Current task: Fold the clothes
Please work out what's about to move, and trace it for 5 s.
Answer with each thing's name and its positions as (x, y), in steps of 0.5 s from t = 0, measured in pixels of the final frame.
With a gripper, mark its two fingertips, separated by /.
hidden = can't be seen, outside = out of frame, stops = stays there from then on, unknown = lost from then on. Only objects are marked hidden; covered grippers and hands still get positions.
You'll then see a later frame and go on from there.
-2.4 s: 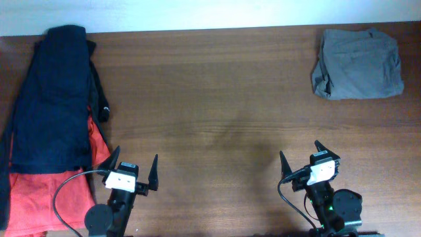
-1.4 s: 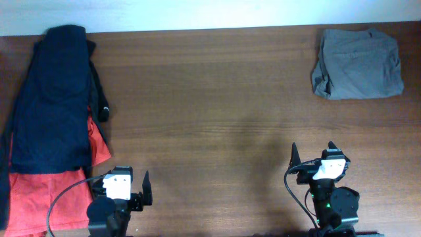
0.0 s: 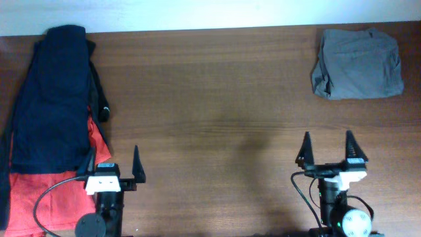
navy blue shorts: (54, 107) (54, 107) (54, 107) (54, 107) (54, 107) (54, 107) (54, 107) (58, 104) (76, 97) (119, 111) (167, 131)
robot's left gripper: (95, 147)/(135, 146) (94, 145)/(134, 143) (88, 99)/(128, 98) (94, 56)/(132, 61) (64, 43)/(99, 44) (75, 54)/(98, 55) (73, 69)/(89, 69) (69, 53)/(70, 53) (97, 38)/(97, 38) (143, 31)/(143, 31) (225, 84)/(225, 84)
robot's right gripper: (309, 132)/(349, 131) (304, 132)/(342, 130) (294, 97)/(332, 91) (283, 83)/(318, 75) (276, 85)/(308, 78) (273, 89)/(305, 82) (273, 91)/(304, 84) (273, 91)/(304, 84) (274, 87)/(305, 79) (279, 82)/(312, 75) (309, 84)/(343, 83)

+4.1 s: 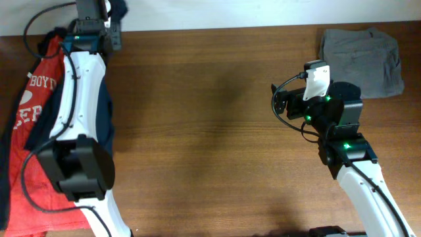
navy blue shorts: (80, 95) (128, 115) (176, 134) (205, 146) (205, 146) (205, 146) (205, 146) (215, 130) (218, 128) (219, 120) (222, 80)
robot's left gripper: (102, 34)/(102, 34) (161, 40)/(161, 40) (237, 96)/(238, 96) (225, 76)/(253, 91) (132, 62)/(164, 62) (137, 66)/(167, 66) (138, 63)/(168, 63) (150, 94)/(177, 98) (163, 116)/(187, 125) (172, 137)/(172, 137) (167, 58)/(167, 58)
robot's right gripper: (274, 85)/(305, 78) (286, 83)/(320, 76) (313, 84)/(347, 84) (319, 84)/(353, 86) (280, 76)/(304, 73) (268, 102)/(284, 98) (266, 97)/(267, 97) (277, 65)/(277, 65) (283, 65)/(283, 65) (283, 65)/(283, 65) (308, 47)/(309, 47)

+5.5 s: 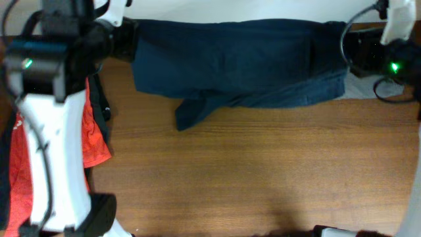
navy blue shorts: (236, 65) (209, 117) (220, 117) (223, 107) (224, 107) (229, 117) (234, 125) (238, 119) (230, 92) (239, 99) (247, 106)
robot's left gripper: (127, 29)/(127, 29) (82, 69)/(82, 69) (122, 41)/(122, 41) (151, 35)/(151, 35) (158, 37)/(158, 37) (156, 49)/(156, 49) (173, 91)/(173, 91) (177, 59)/(177, 59) (146, 19)/(146, 19) (163, 54)/(163, 54) (198, 111)/(198, 111)
robot's right gripper: (344, 38)/(345, 38) (351, 75)/(353, 75) (317, 56)/(317, 56) (287, 41)/(287, 41) (286, 38)/(286, 38) (294, 57)/(294, 57) (313, 84)/(314, 84) (314, 57)/(314, 57) (296, 17)/(296, 17) (309, 41)/(309, 41) (320, 42)/(320, 42)

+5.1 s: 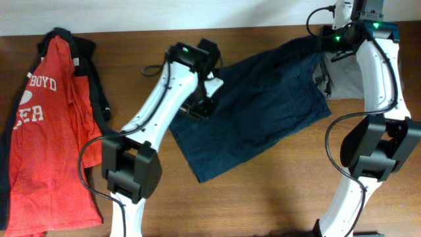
navy blue shorts: (249, 107) (250, 108) (251, 109) (251, 109) (251, 109) (251, 109) (251, 109) (251, 110) (250, 115) (247, 120) (248, 122)
robot's left gripper: (200, 118)/(201, 119) (217, 166)/(221, 169) (210, 148)/(219, 153) (199, 116)/(220, 119) (219, 136)/(241, 132) (221, 130)/(232, 129) (228, 130)/(238, 138) (223, 129)/(225, 132) (205, 117)/(205, 117) (214, 157)/(214, 157) (205, 161)/(220, 173)
robot's right gripper: (320, 41)/(320, 42) (320, 40)/(320, 40) (317, 49)/(318, 49) (308, 59)/(329, 67) (303, 49)/(324, 60) (306, 47)/(324, 57) (305, 50)/(324, 59) (299, 67)/(302, 68) (311, 82)/(311, 83) (315, 117)/(316, 118) (313, 102)/(328, 108)

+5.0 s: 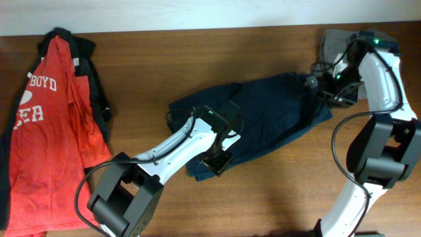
navy blue shorts: (248, 122) (249, 122) (249, 122) (245, 111) (224, 102) (212, 100) stops
robot's left gripper: (205, 161)/(220, 172) (200, 140)/(206, 141) (195, 145)/(195, 145) (184, 110)/(184, 110) (156, 89)/(164, 88) (133, 66)/(162, 62) (139, 69)/(168, 64) (142, 88)/(167, 86) (153, 95)/(156, 95) (153, 99)/(153, 99) (154, 97)/(154, 97)
robot's right gripper: (313, 99)/(328, 104) (311, 90)/(312, 90) (303, 88)/(303, 88) (303, 88)/(303, 88) (300, 86)/(304, 86) (275, 111)/(275, 111) (278, 116)/(278, 116) (286, 92)/(298, 95) (283, 96)/(294, 99) (280, 102)/(290, 105) (272, 103)/(282, 106)

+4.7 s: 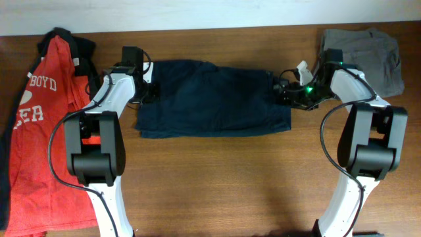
navy blue shorts: (212, 100) (212, 100) (230, 103) (226, 103) (209, 103) (199, 106) (197, 108) stops
robot's left gripper: (154, 98)/(154, 98) (154, 97)/(154, 97) (167, 104)/(167, 104) (184, 104)/(184, 104) (184, 103)/(184, 103) (179, 107)/(186, 107) (160, 99)/(178, 98) (86, 82)/(111, 75) (83, 84)/(109, 76) (118, 85)/(142, 81) (133, 83)/(153, 83)
robot's right gripper: (276, 102)/(287, 105) (272, 105)/(276, 107) (295, 105)/(296, 105) (271, 91)/(271, 91) (217, 83)/(218, 83) (201, 86)/(201, 86) (204, 82)/(204, 82) (192, 84)/(192, 83) (163, 109)/(172, 101) (228, 82)/(243, 79) (233, 100)/(233, 100)

